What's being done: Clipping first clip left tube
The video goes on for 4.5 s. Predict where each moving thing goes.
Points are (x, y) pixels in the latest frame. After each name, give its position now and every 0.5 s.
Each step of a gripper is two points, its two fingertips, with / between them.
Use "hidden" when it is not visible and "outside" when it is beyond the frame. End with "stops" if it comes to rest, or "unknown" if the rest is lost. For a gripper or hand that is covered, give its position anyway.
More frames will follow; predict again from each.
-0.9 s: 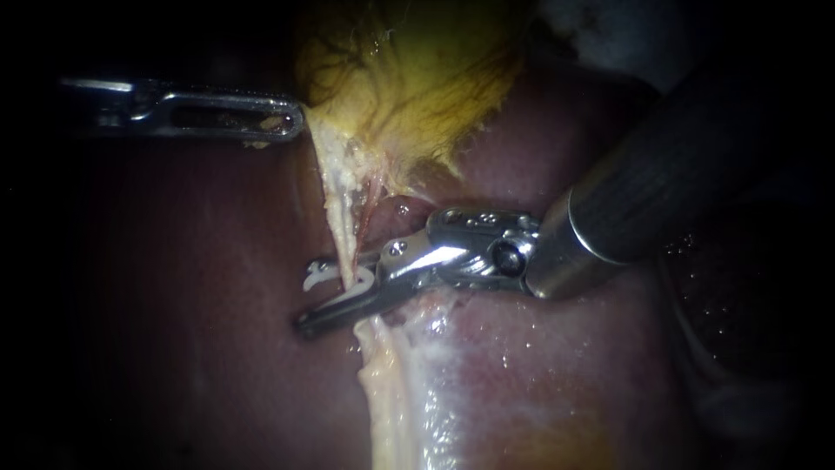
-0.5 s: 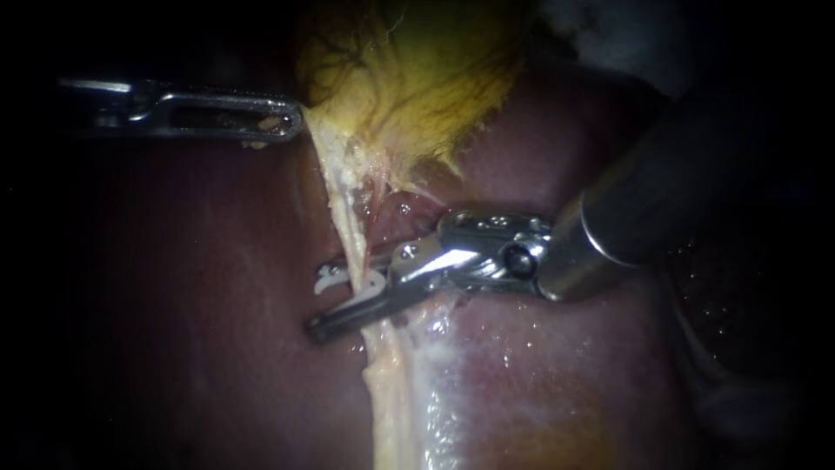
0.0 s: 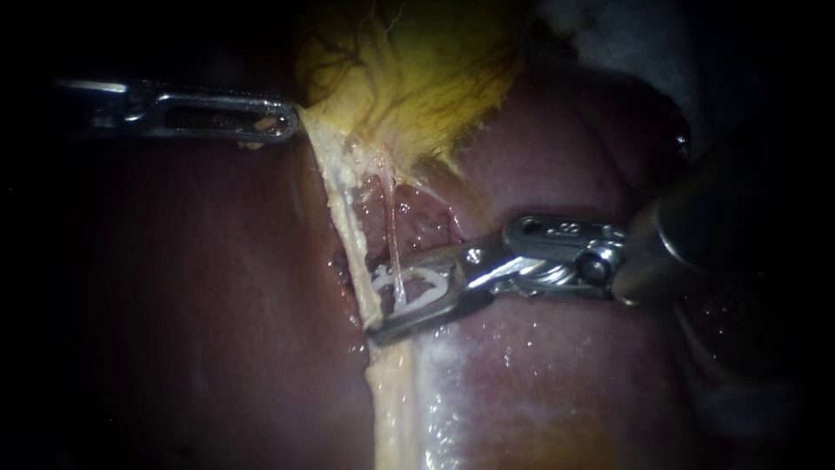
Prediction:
white surgical clip: (408, 289) (462, 285) (441, 301) (420, 311) (406, 315) (406, 317) (398, 309) (381, 314) (374, 331) (367, 334)
right gripper: (372, 337)/(372, 272) (423, 330)/(424, 264) (404, 352)/(403, 280) (385, 365)/(381, 290) (376, 367)/(364, 296) (384, 369)/(361, 304) (381, 355)/(355, 302) (369, 361)/(337, 306) (365, 381)/(329, 322) (351, 377)/(323, 331)

